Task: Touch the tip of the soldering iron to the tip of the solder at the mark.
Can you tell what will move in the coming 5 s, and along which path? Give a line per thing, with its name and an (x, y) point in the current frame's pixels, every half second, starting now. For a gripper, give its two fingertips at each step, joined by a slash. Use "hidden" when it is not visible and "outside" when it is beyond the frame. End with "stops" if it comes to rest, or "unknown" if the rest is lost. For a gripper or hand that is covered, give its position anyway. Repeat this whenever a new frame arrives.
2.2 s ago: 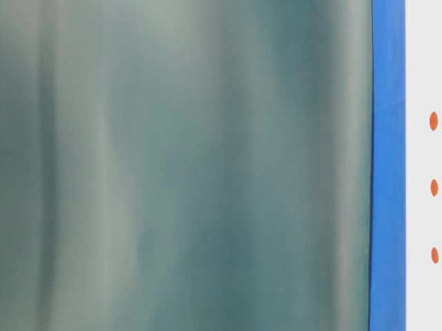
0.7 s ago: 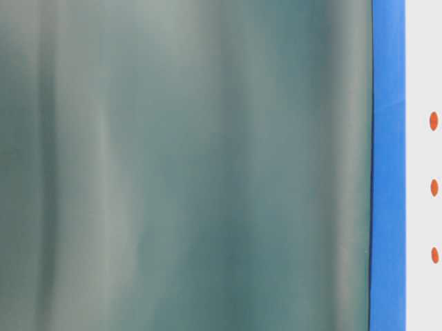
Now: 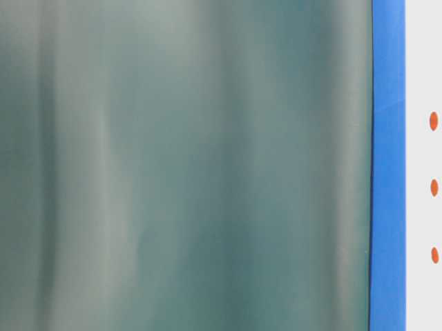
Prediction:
red-handled soldering iron: hidden hidden hidden (392, 48) (336, 54) (355, 68) (357, 78) (359, 89) (367, 101) (386, 116) (405, 132)
yellow solder wire: hidden hidden hidden hidden (371, 291) (395, 287) (408, 290) (421, 293) (430, 295) stops
left gripper: outside outside outside outside (361, 319)/(364, 326) (387, 305)/(390, 314) (399, 308)/(403, 317) (412, 311)/(415, 319) (420, 313)/(423, 322) stops
right gripper: outside outside outside outside (341, 12)/(345, 5) (364, 39)/(368, 30) (368, 56)/(372, 46) (371, 73)/(375, 63) (381, 89)/(385, 79) (400, 104)/(404, 94) (419, 120)/(423, 109)

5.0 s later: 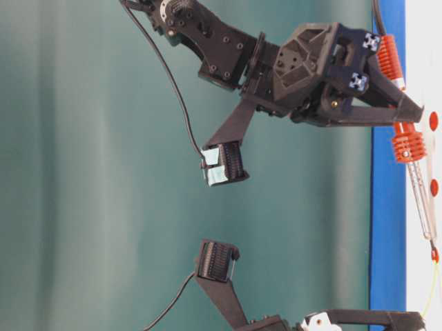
red-handled soldering iron: (405, 132) (404, 134) (404, 134) (404, 134) (404, 134) (404, 134) (401, 134) (392, 133) (339, 79) (345, 75) (352, 71)
yellow solder wire: (430, 297) (430, 296) (430, 295) (430, 295) (431, 295) (414, 300) (397, 307) (386, 314) (388, 315) (378, 282) (386, 271)
left gripper: (421, 315)/(424, 323) (420, 313)/(423, 321) (420, 313)/(423, 321) (421, 313)/(424, 321) (422, 313)/(425, 321) outside outside outside outside (380, 268)/(382, 275) (399, 254)/(401, 262)
right gripper: (419, 120)/(423, 109) (418, 121)/(422, 110) (418, 122)/(422, 111) (418, 122)/(422, 111) (418, 122)/(422, 111) (418, 122)/(422, 111) (414, 122)/(419, 111) (405, 120)/(409, 110) (352, 59)/(356, 49) (357, 51)/(361, 40) (362, 45)/(366, 34)

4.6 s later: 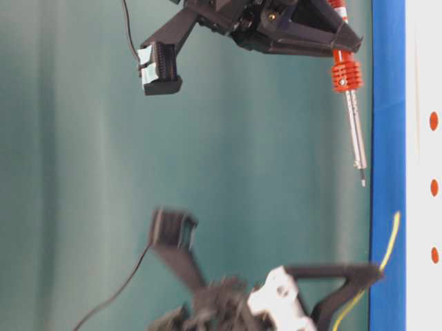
red-handled soldering iron: (347, 74) (353, 71) (363, 68) (384, 70) (402, 76) (406, 76) stops
yellow solder wire: (376, 276) (388, 270) (397, 267) stops
left gripper: (380, 268)/(382, 275) (403, 251)/(405, 260) (422, 239)/(424, 248) (422, 240)/(424, 249) (420, 237)/(422, 246) stops
right gripper: (358, 50)/(362, 39) (363, 44)/(367, 34) (372, 39)/(375, 28) (393, 42)/(396, 31) (412, 51)/(415, 39) (417, 52)/(420, 40) (417, 53)/(420, 42) stops

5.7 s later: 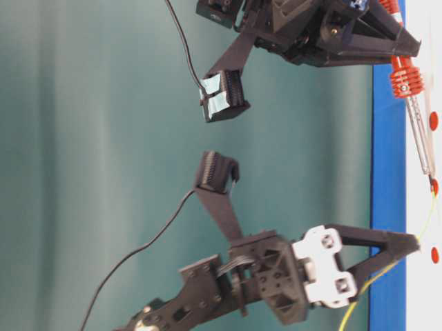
red-handled soldering iron: (405, 78) (405, 78) (381, 73) (342, 59) (338, 47) (342, 44) (347, 42) (352, 39) (362, 38) (399, 40) (414, 42)
yellow solder wire: (394, 265) (346, 278) (320, 286) (322, 287) (327, 280) (339, 264) (352, 248) (359, 238) stops
left gripper: (416, 238)/(419, 247) (351, 274)/(354, 283) (313, 297)/(317, 306) (315, 299)/(319, 308) (329, 282)/(332, 291) (363, 239)/(367, 248) (398, 196)/(402, 205) (420, 171)/(423, 180) stops
right gripper: (417, 55)/(421, 43) (417, 56)/(420, 43) (392, 48)/(396, 37) (350, 25)/(354, 16) (342, 6)/(346, 0) outside outside outside outside outside outside

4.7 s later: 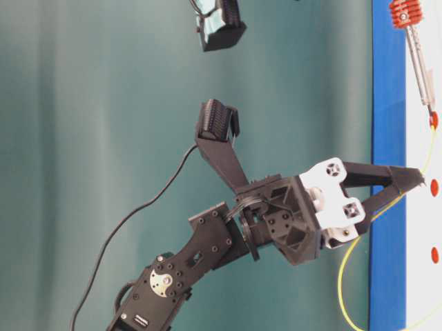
red-handled soldering iron: (414, 41) (414, 42) (415, 43) (415, 43) (415, 43) (415, 43) (413, 42) (387, 40) (332, 40) (289, 36) (279, 29)
yellow solder wire: (360, 238) (360, 238) (360, 238) (360, 238) (360, 238) (359, 238) (331, 241) (294, 254) (296, 277) (303, 288) (321, 301)
left gripper: (421, 171)/(423, 180) (420, 171)/(423, 180) (420, 171)/(423, 180) (420, 170)/(423, 179) (420, 170)/(423, 179) (419, 170)/(422, 179) (373, 189)/(376, 198) (303, 235)/(306, 244) (290, 283)/(296, 292) (289, 297)/(294, 306) outside

